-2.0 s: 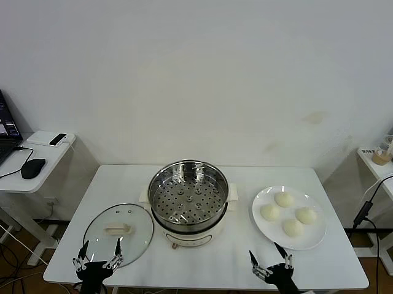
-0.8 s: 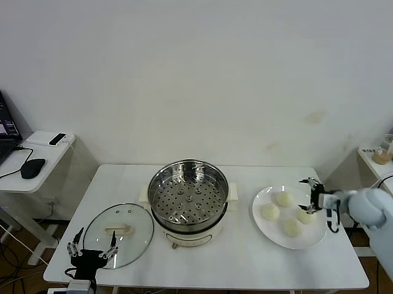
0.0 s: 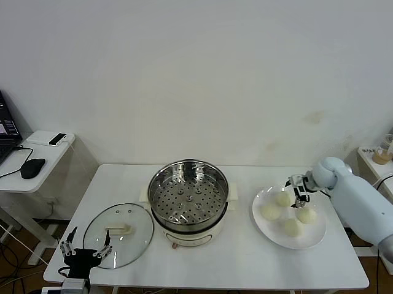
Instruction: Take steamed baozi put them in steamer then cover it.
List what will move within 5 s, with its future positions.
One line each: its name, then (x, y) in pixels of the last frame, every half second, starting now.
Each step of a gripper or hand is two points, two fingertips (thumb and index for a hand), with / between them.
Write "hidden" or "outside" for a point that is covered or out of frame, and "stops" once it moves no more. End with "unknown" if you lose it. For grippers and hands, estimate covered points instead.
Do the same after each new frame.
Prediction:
white baozi: (284, 199) (283, 199) (283, 198) (283, 186) (262, 165) (218, 160) (194, 166) (190, 172) (186, 177) stops
robot's left gripper: (76, 228)/(107, 231) (76, 226)/(107, 230) (76, 226)/(107, 230) (76, 225)/(107, 229) (78, 224)/(108, 228) (75, 225)/(105, 229) (71, 224)/(102, 228) (69, 224)/(100, 228) (69, 223)/(101, 227) (71, 217)/(102, 222) (73, 215)/(104, 221)
robot's right gripper: (288, 188)/(292, 208) (284, 192)/(287, 209) (285, 193)/(287, 207) (286, 181)/(290, 196) (260, 154)/(265, 170) (206, 150)/(215, 165) (182, 167)/(194, 178) (180, 174)/(195, 181) (179, 167)/(199, 178) (207, 157)/(222, 175) (262, 169)/(271, 191)

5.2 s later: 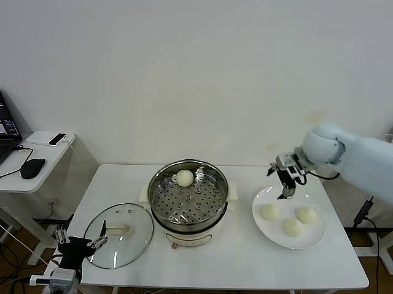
white baozi: (270, 212) (270, 212) (270, 212) (271, 212) (271, 204) (265, 184) (221, 167) (186, 181) (175, 190) (169, 195) (170, 195)
robot's left gripper: (72, 215)/(103, 221) (67, 218)/(98, 223) (63, 218)/(95, 223) (63, 219)/(95, 223) (64, 217)/(96, 222) (69, 214)/(100, 219) (69, 213)/(100, 218) (63, 214)/(95, 219) (61, 213)/(93, 217) (60, 211)/(93, 216) (65, 209)/(97, 214)
robot's right gripper: (272, 179)/(280, 201) (277, 197)/(283, 218) (271, 203)/(276, 224) (270, 205)/(273, 221) (275, 200)/(279, 215) (265, 172)/(269, 188) (217, 159)/(219, 176) (184, 175)/(185, 191) (172, 184)/(172, 201) (174, 180)/(176, 201) (208, 165)/(213, 187)

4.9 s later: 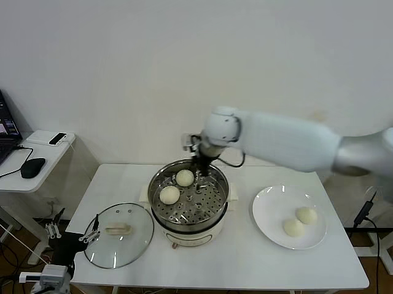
white baozi: (293, 228) (293, 228) (293, 228) (293, 228) (293, 228) (293, 227) (291, 219) (280, 194) (242, 170) (203, 179) (186, 203)
robot's left gripper: (64, 209)/(96, 215) (68, 208)/(100, 214) (72, 210)/(103, 217) (69, 213)/(100, 219) (64, 215)/(96, 220) (64, 215)/(96, 220) (64, 214)/(96, 219) (64, 212)/(96, 218) (61, 212)/(93, 218) (52, 214)/(87, 219) (49, 214)/(84, 218)
robot's right gripper: (198, 166)/(202, 189) (257, 172)/(265, 195) (296, 197)/(305, 220) (303, 212)/(310, 235) (296, 215)/(302, 237) (292, 218)/(296, 237) (293, 216)/(297, 231) (283, 185)/(286, 200) (237, 157)/(243, 173) (191, 175)/(201, 190) (178, 199)/(192, 210)

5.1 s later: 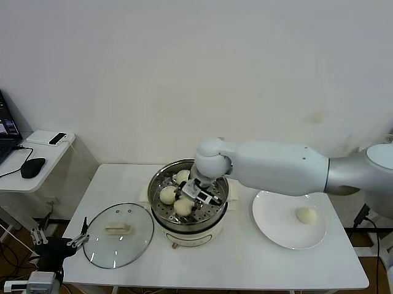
white baozi: (184, 206) (183, 214) stops
white baozi: (306, 215) (306, 215) (306, 215) (306, 215) (306, 215) (306, 215) (306, 214) (306, 214) (304, 210) (293, 185) (245, 169)
robot's left gripper: (49, 214)/(84, 218) (49, 214)/(84, 218) (50, 212)/(85, 216) (57, 207)/(91, 213) (65, 206)/(98, 212) (63, 208)/(96, 214) (60, 211)/(92, 217) (60, 211)/(92, 216) (60, 210)/(93, 216) (63, 209)/(96, 215) (64, 207)/(96, 213)
robot's right gripper: (178, 201)/(192, 212) (174, 208)/(193, 220) (184, 184)/(204, 200) (232, 157)/(243, 179) (290, 178)/(297, 200) (314, 198)/(320, 220) (311, 203)/(316, 224) (308, 207)/(311, 225) (309, 206)/(311, 220) (295, 178)/(297, 194) (245, 159)/(248, 176)

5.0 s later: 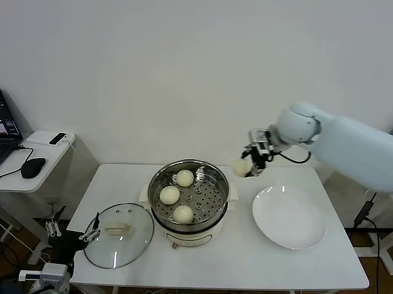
white baozi: (242, 168) (208, 178) (206, 184) (203, 190) stops
robot's left gripper: (64, 207)/(96, 213) (61, 207)/(95, 212) (60, 206)/(93, 211) (60, 206)/(93, 212) (61, 205)/(94, 211) (70, 206)/(102, 211) (74, 208)/(104, 215) (95, 215)/(107, 230) (108, 220)/(111, 235) (113, 213)/(114, 228) (115, 208)/(117, 221)
robot's right gripper: (241, 159)/(244, 176) (211, 171)/(213, 188) (206, 182)/(206, 198) (205, 180)/(206, 201) (212, 168)/(211, 191) (215, 146)/(203, 168) (273, 152)/(249, 163) (330, 194)/(302, 197) (345, 216)/(316, 216) (346, 225)/(316, 225) (345, 228)/(315, 228)

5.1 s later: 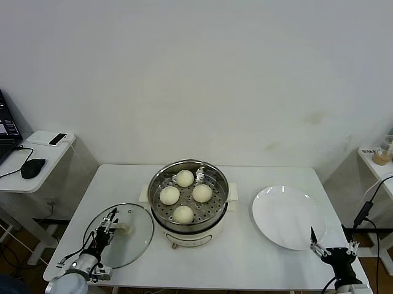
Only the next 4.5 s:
glass lid with cream handle: (119, 236) (114, 234) (104, 228) (88, 213) (99, 199) (135, 191) (160, 187) (183, 189) (188, 190) (189, 192)
human hand: outside outside outside outside (25, 157)/(36, 157) (19, 161)/(33, 160) (16, 162)/(28, 160) (21, 162)/(37, 160) stops
robot's left gripper: (115, 209)/(117, 221) (115, 217)/(115, 219) (105, 210)/(106, 212) (81, 191)/(82, 193) (94, 175)/(95, 177) (129, 168)/(130, 170) (158, 163)/(158, 165) (181, 166)/(181, 168) (187, 168)/(187, 169) (188, 169)/(189, 170)
robot's right gripper: (345, 228)/(315, 229) (343, 226)/(313, 227) (340, 223)/(310, 225) (338, 220)/(309, 222) (332, 219)/(303, 223) (320, 222)/(292, 226) (308, 225)/(282, 230) (305, 227)/(279, 233) stops

